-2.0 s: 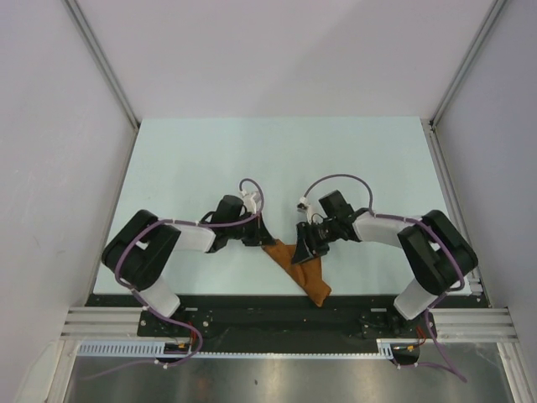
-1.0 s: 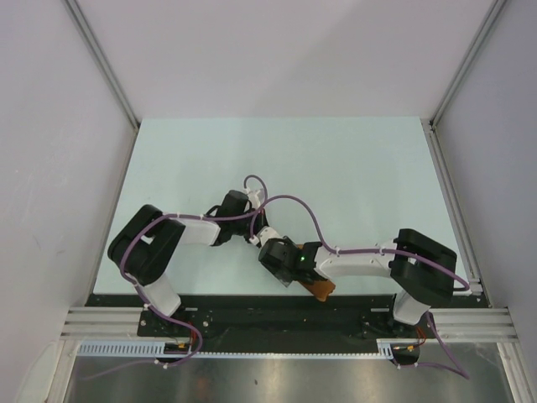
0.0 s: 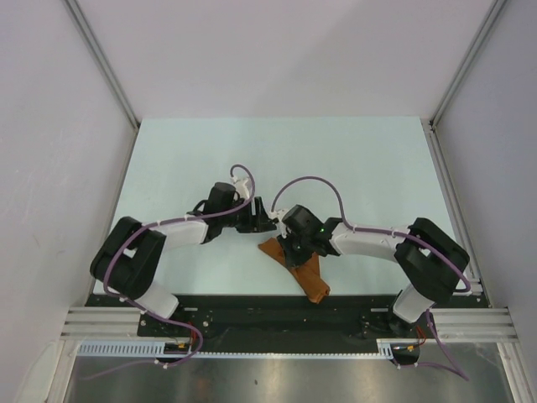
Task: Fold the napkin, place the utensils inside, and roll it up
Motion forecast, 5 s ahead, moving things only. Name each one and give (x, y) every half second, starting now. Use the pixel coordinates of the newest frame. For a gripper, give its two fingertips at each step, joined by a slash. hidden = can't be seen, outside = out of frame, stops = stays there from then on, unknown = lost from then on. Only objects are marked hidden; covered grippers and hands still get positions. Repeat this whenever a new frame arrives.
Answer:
rolled orange-brown napkin: (299, 268) (303, 269) (304, 269) (306, 268) (307, 267) (308, 265) (309, 263) (309, 260) (305, 261) (299, 267) (299, 267)
robot's left gripper: (263, 227)/(276, 227) (261, 241)/(274, 241) (275, 244)/(277, 244) (279, 242)/(279, 242) (282, 239)/(282, 239) (285, 237)/(285, 237) (286, 234)/(287, 234) (287, 230)/(296, 228) (256, 209)/(275, 203) (215, 204)/(235, 196) (211, 209)/(232, 203)
robot's right gripper: (287, 265)/(287, 265) (290, 265)/(290, 265) (291, 264)/(291, 264) (293, 253)/(304, 250) (288, 266)/(306, 253) (291, 267)/(312, 253) (296, 245)/(319, 237) (301, 239)/(325, 234) (316, 223)/(339, 223) (320, 219)/(342, 219) (278, 272)/(299, 256)

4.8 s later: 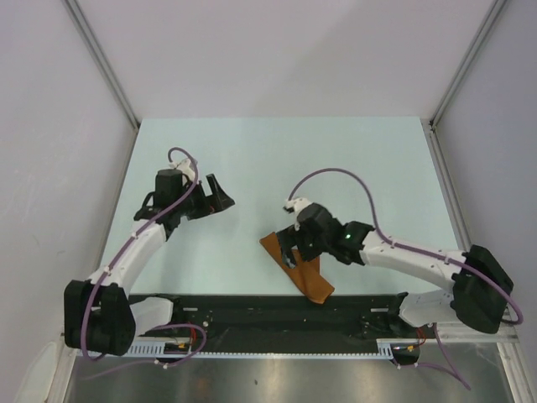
rolled orange-brown napkin: (299, 267) (300, 266) (297, 264) (297, 265) (298, 266) (301, 266) (302, 264) (307, 261) (308, 258) (301, 261) (296, 265)
robot's left gripper: (211, 209)/(232, 202) (213, 218)/(234, 211) (231, 222)/(251, 218) (257, 236)/(274, 234) (278, 240)/(278, 240) (282, 238)/(282, 238) (282, 237)/(282, 237) (282, 236)/(285, 235) (262, 216)/(272, 212) (258, 224)/(270, 219) (250, 221)/(266, 215)
robot's right gripper: (283, 259)/(305, 246) (280, 274)/(299, 258) (286, 260)/(292, 257) (284, 261)/(287, 261) (285, 259)/(290, 260) (280, 248)/(294, 239) (277, 267)/(288, 254) (284, 265)/(294, 253) (291, 254)/(296, 251) (282, 260)/(286, 257) (277, 256)/(290, 248)

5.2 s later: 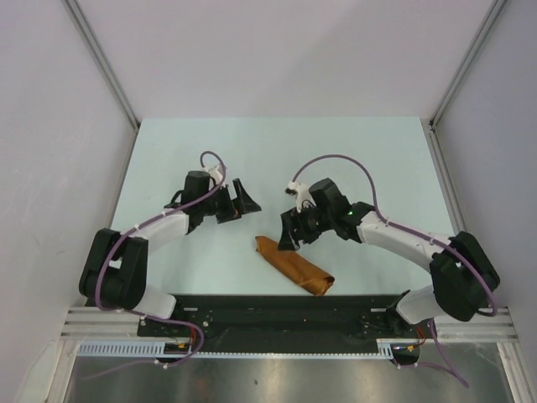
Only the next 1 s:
rolled orange-brown napkin: (294, 266) (286, 273) (286, 273)
robot's left gripper: (241, 215)/(259, 208) (205, 195)/(224, 189) (192, 186)/(216, 186)
robot's right gripper: (279, 247)/(293, 238) (318, 214)/(337, 213) (332, 206)/(353, 207)

